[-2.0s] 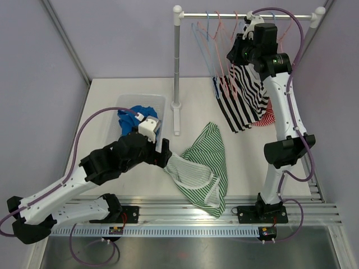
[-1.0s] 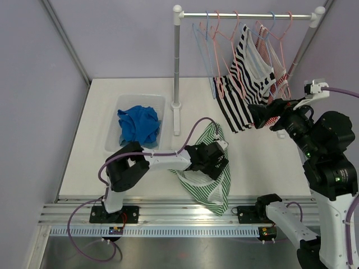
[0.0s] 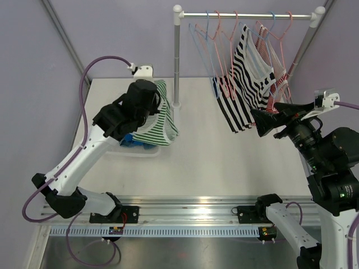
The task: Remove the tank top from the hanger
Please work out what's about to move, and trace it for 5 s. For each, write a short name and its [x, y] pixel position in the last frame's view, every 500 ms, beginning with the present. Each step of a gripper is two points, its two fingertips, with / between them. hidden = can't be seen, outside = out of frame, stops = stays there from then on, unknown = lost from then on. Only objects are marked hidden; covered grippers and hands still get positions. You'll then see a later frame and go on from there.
green and white striped tank top: [157, 117] [143, 113] [137, 122] [139, 125] [139, 125] [139, 124] stops
black and white striped tank top: [245, 85] [245, 85] [245, 85] [245, 85] [245, 85] [245, 85] [244, 85] [242, 85] [241, 85] [247, 93] [248, 120]
blue wire hanger: [264, 52] [264, 52] [264, 52] [264, 52] [264, 52] [264, 52] [263, 52] [259, 51] [258, 50] [264, 55] [268, 93]
robot's left gripper: [153, 101]/[153, 101] [136, 93]/[136, 93] [138, 112]/[138, 112] [141, 121]/[142, 121] [122, 108]/[142, 103] [129, 114]/[151, 114] [125, 129]/[147, 133] [130, 133]/[151, 138] [129, 133]/[150, 137] [127, 126]/[148, 129] [145, 109]/[166, 115]
robot's right gripper: [253, 109]/[275, 102] [253, 110]/[275, 103] [250, 109]/[272, 103] [248, 99]/[271, 98] [249, 72]/[274, 72] [259, 53]/[280, 52] [256, 61]/[270, 60] [262, 58]/[263, 58] [261, 53]/[261, 53] [269, 58]/[269, 58] [273, 102]/[273, 102]

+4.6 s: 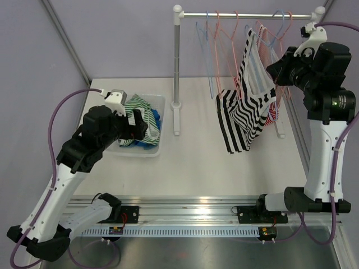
black and white striped tank top: [248, 98] [248, 128] [247, 149] [244, 152] [230, 148] [218, 157] [209, 168] [206, 170] stops
blue wire hanger: [266, 62] [269, 104] [268, 135] [261, 139] [244, 142] [238, 117] [241, 87] [266, 89] [267, 69] [253, 59] [239, 51]
robot's left gripper: [126, 122]/[147, 125] [162, 104]/[183, 112] [217, 90]/[236, 106] [232, 98]/[236, 101] [196, 92]/[196, 92] [180, 115]/[180, 115] [179, 136]/[179, 136] [164, 137]/[180, 142] [151, 135]/[171, 142] [146, 140]/[165, 148] [148, 141]/[167, 149]
robot's right gripper: [270, 68]/[270, 68] [278, 114]/[278, 114] [272, 145]/[272, 145] [269, 147]/[269, 147] [253, 152]/[253, 152] [244, 146]/[244, 146] [254, 105]/[254, 105] [265, 101]/[265, 101] [268, 75]/[268, 75] [254, 50]/[254, 50] [238, 60]/[238, 60]

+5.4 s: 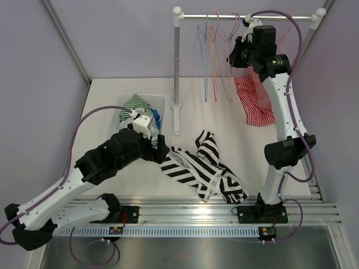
black and white striped tank top: [206, 170] [206, 170] [206, 170] [210, 173] [192, 156] [169, 133] [156, 125] [143, 117] [134, 117] [130, 116] [135, 114]
robot's left gripper: [150, 141]/[169, 149] [168, 145]/[186, 154] [196, 155]/[212, 165] [204, 170]/[213, 177] [196, 154]/[196, 154] [146, 111]/[147, 111] [132, 86]/[132, 86] [136, 122]/[136, 122] [132, 122]/[132, 122] [120, 123]/[127, 120] [110, 115]/[128, 106]
robot's right gripper: [229, 60]/[229, 60] [235, 69]/[256, 69] [259, 95]/[284, 93] [246, 111]/[268, 106] [248, 113]/[269, 107] [250, 115]/[271, 107] [250, 113]/[271, 106] [249, 114]/[270, 106] [243, 107]/[264, 103] [243, 107]/[264, 103] [243, 94]/[265, 92]

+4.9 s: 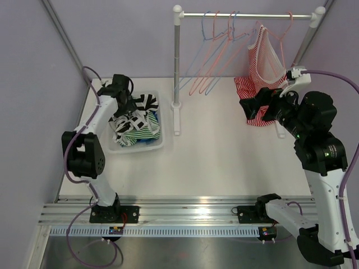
red and white striped tank top: [262, 82] [262, 82] [262, 82] [261, 82] [259, 82] [258, 81] [256, 89] [248, 120] [240, 143] [237, 146] [234, 145]
pink wire hanger: [277, 52] [277, 52] [277, 52] [276, 52] [274, 52] [276, 50] [275, 65] [261, 111] [249, 141] [246, 144] [244, 145]
robot's left gripper: [113, 120]/[130, 112] [109, 110]/[130, 103] [115, 142]/[137, 141] [121, 140]/[141, 140] [122, 140]/[142, 140] [122, 140]/[143, 141] [121, 139]/[142, 139] [152, 116]/[173, 121] [202, 98]/[222, 112] [211, 98]/[225, 108] [217, 103]/[217, 103]
robot's right gripper: [242, 101]/[263, 97] [258, 67]/[283, 69] [276, 57]/[299, 59] [267, 59]/[278, 59] [270, 57]/[270, 57] [272, 52]/[272, 52] [270, 67]/[270, 67] [260, 114]/[261, 114] [250, 147]/[250, 147] [247, 150]/[247, 150] [246, 149]/[246, 149]

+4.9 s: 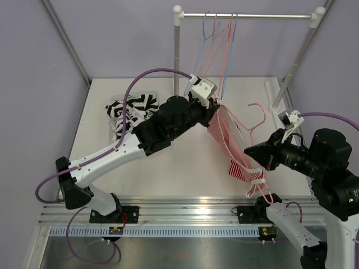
red and white striped tank top: [235, 145] [231, 145] [222, 155] [216, 165] [211, 173] [209, 175] [209, 175] [209, 175] [209, 175] [210, 176] [200, 169]
pink wire hanger: [245, 143] [239, 150] [236, 150] [257, 114] [267, 86] [250, 76] [253, 52] [250, 56] stops
robot's left gripper: [218, 104]/[219, 104] [200, 101]/[200, 101] [183, 103]/[183, 103] [187, 135]/[187, 135] [173, 141]/[180, 143] [157, 135]/[177, 142] [148, 142]/[167, 151] [162, 144]/[180, 153] [190, 155]/[206, 166] [206, 171]/[220, 184] [207, 177]/[207, 177]
robot's right gripper: [246, 149]/[246, 149] [243, 156]/[243, 156] [243, 162]/[243, 162] [242, 123]/[242, 123] [258, 95]/[258, 95] [257, 71]/[257, 71] [249, 51]/[249, 51] [239, 60]/[256, 63] [254, 73]/[276, 75] [254, 102]/[275, 101] [246, 111]/[264, 108]

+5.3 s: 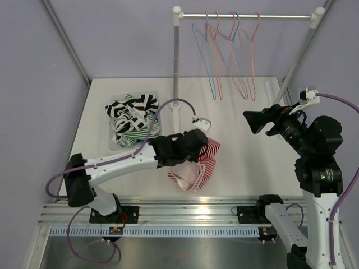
red and white striped tank top: [195, 164] [148, 120] [136, 107] [134, 117] [137, 119] [139, 118] [138, 117] stops
robot's left gripper: [196, 151]/[196, 151] [144, 100]/[144, 100] [129, 91]/[129, 91] [131, 116]/[131, 116] [130, 116]/[130, 116] [130, 115]/[130, 115] [122, 103]/[137, 105] [109, 99]/[131, 98] [79, 126]/[105, 119] [78, 144]/[103, 138] [84, 138]/[108, 132]
robot's right gripper: [246, 112]/[264, 109] [246, 111]/[265, 109] [246, 111]/[265, 108] [244, 112]/[262, 108] [242, 115]/[259, 110] [240, 118]/[257, 111] [240, 118]/[257, 111] [240, 113]/[259, 109] [247, 119]/[270, 119] [254, 124]/[278, 125] [254, 124]/[278, 124]

